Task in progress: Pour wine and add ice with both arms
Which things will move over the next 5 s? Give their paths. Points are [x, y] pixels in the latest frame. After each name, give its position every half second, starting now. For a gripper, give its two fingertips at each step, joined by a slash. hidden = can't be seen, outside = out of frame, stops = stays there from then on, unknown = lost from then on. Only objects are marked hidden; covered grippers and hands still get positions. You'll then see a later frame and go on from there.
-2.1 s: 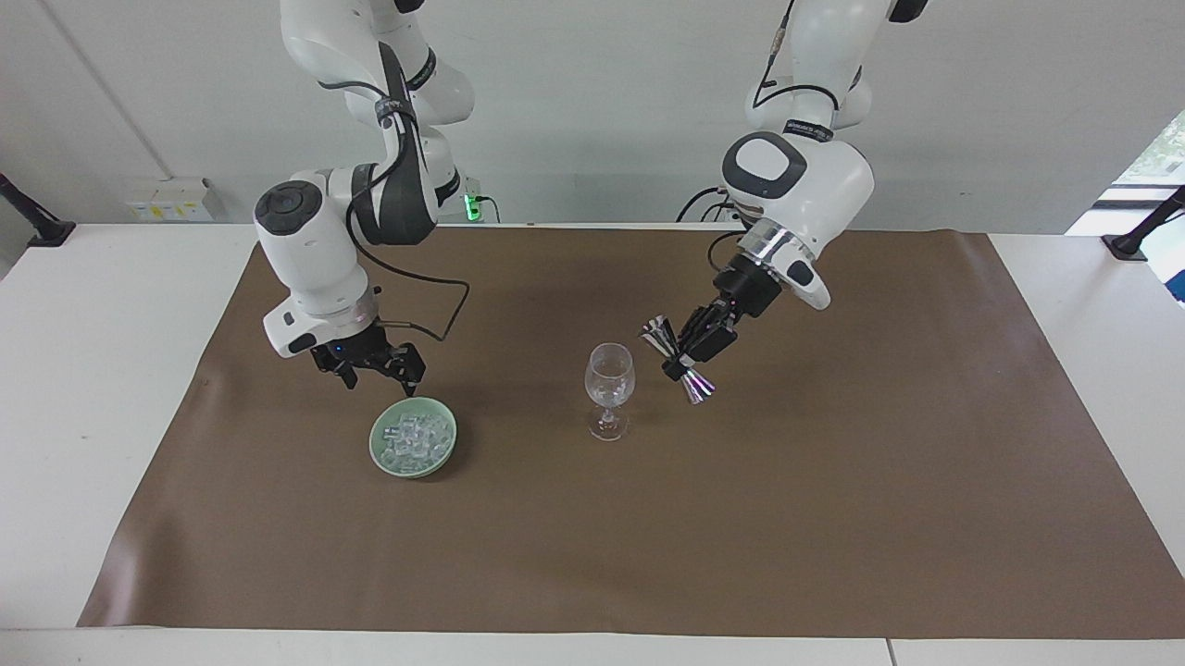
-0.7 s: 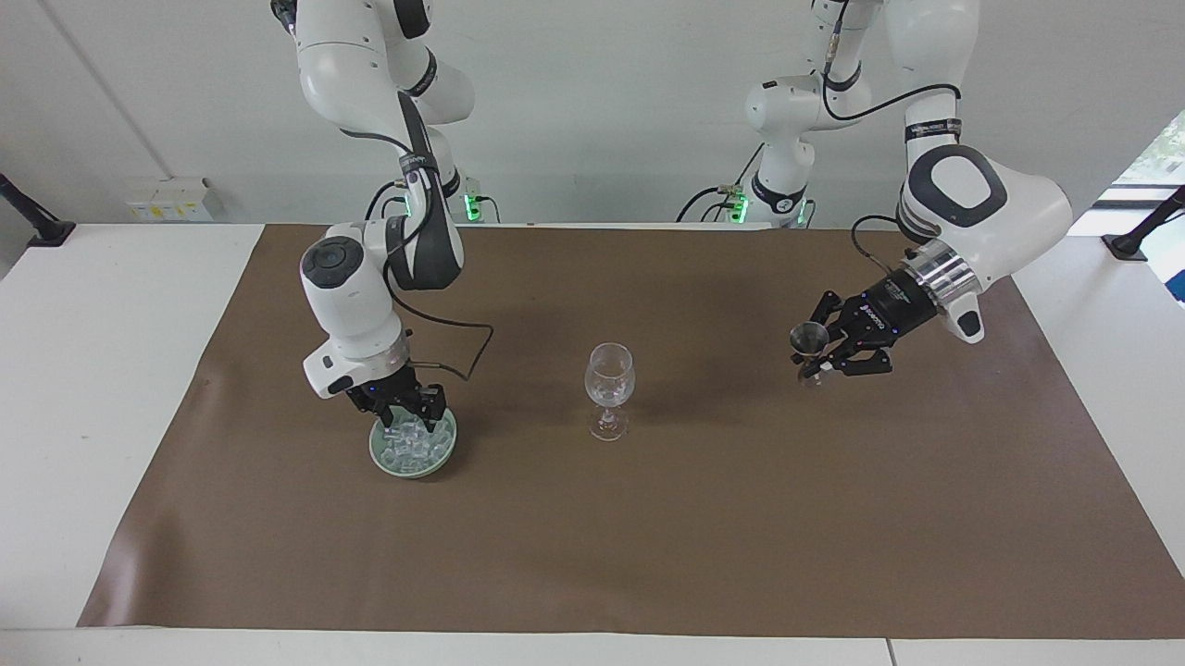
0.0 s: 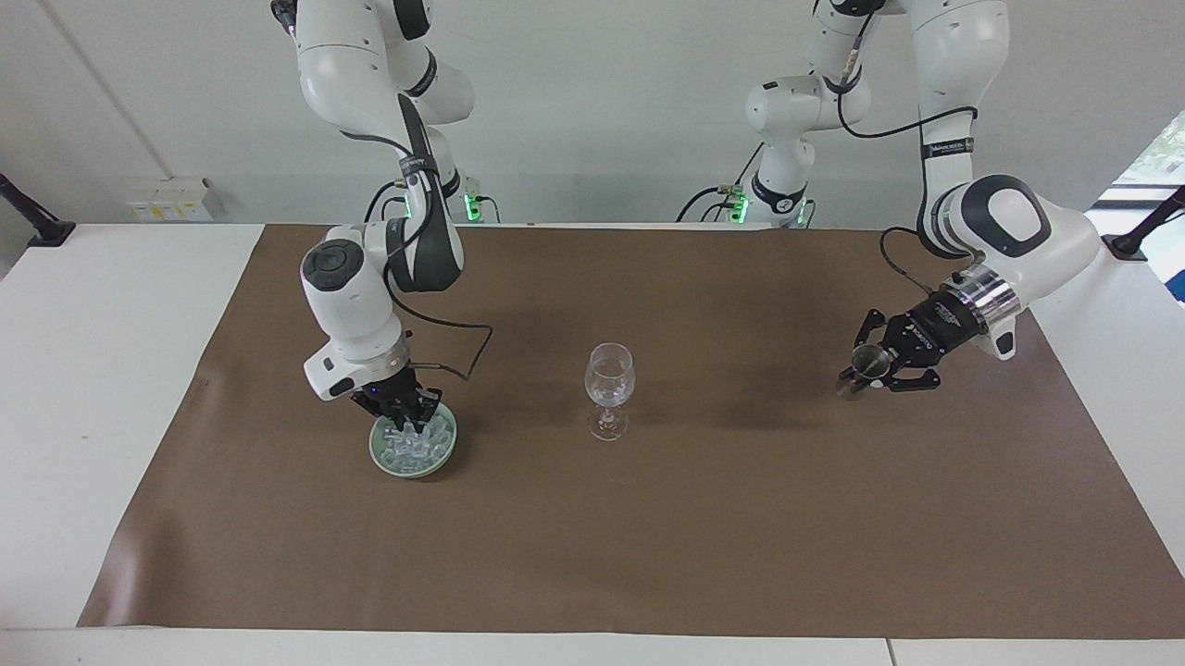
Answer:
steel jigger: [861, 372] [879, 376] [894, 381] [892, 384] [889, 386] [886, 387] [880, 385] [880, 385] [878, 387] stops
clear ice cube: [411, 431] [411, 431] [407, 428] [410, 412] [455, 391] [534, 361] [581, 349] [613, 348] [616, 352] [612, 361] [611, 363]
robot's left gripper: [852, 391]/[843, 380] [868, 396]/[857, 385] [894, 400]/[884, 390] [888, 407]/[878, 397] [888, 407]/[878, 398] [882, 406]/[872, 397] [877, 405]/[867, 397] [876, 406]/[867, 397] [872, 406]/[862, 398] [877, 410]/[866, 401] [878, 414]/[868, 406]
robot's right gripper: [401, 427]/[421, 429] [404, 428]/[417, 429] [401, 428]/[415, 429] [399, 410]/[414, 410] [443, 389]/[458, 388] [530, 359]/[546, 357] [574, 347]/[590, 343] [603, 353]/[618, 349] [607, 353]/[623, 350] [607, 364]/[622, 361] [605, 365]/[620, 363]

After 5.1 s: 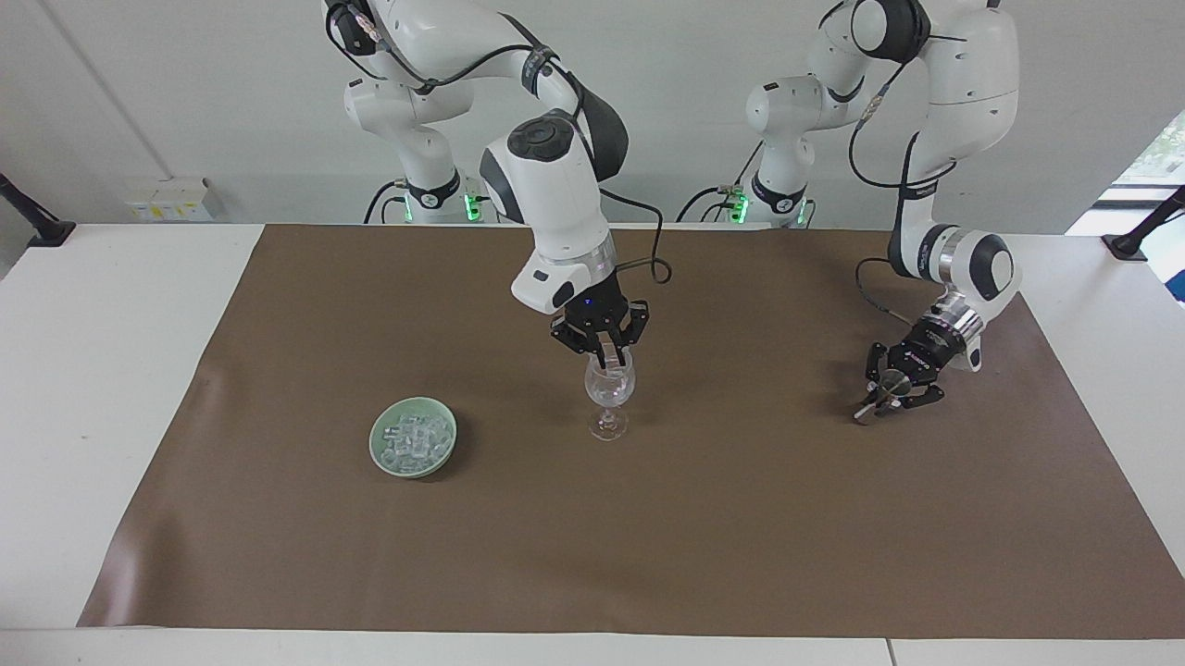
clear ice cube: [611, 363] [611, 363] [611, 363] [611, 363] [612, 373] [611, 388] stops
robot's left gripper: [878, 415]/[868, 406] [878, 416]/[867, 407] [885, 420]/[863, 402] [903, 425]/[859, 389] [924, 420]/[882, 383] [955, 412]/[918, 374] [989, 397]/[960, 358] [1030, 373]/[1007, 340] [1025, 339]/[1026, 319] [1001, 298]/[1030, 289] [948, 260]/[1004, 255]
robot's right gripper: [605, 365]/[620, 363] [604, 365]/[619, 363] [604, 365]/[619, 363] [604, 365]/[619, 363] [602, 365]/[620, 362] [601, 362]/[619, 359] [582, 348]/[600, 346] [436, 342]/[462, 340] [338, 292]/[389, 294] [252, 248]/[314, 249] [247, 237]/[313, 238]

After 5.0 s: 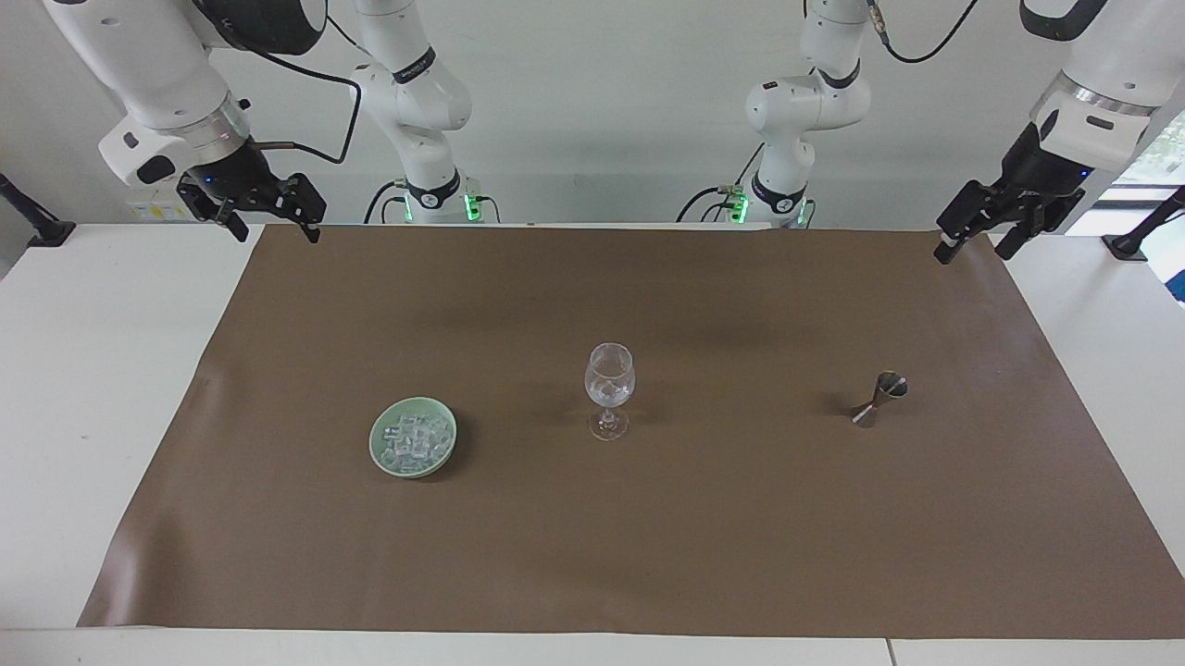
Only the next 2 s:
robot's left gripper: [944, 258]/[1001, 254] [889, 219]/[952, 222] [907, 222]/[974, 221] [918, 233]/[984, 232] [917, 232]/[982, 232]

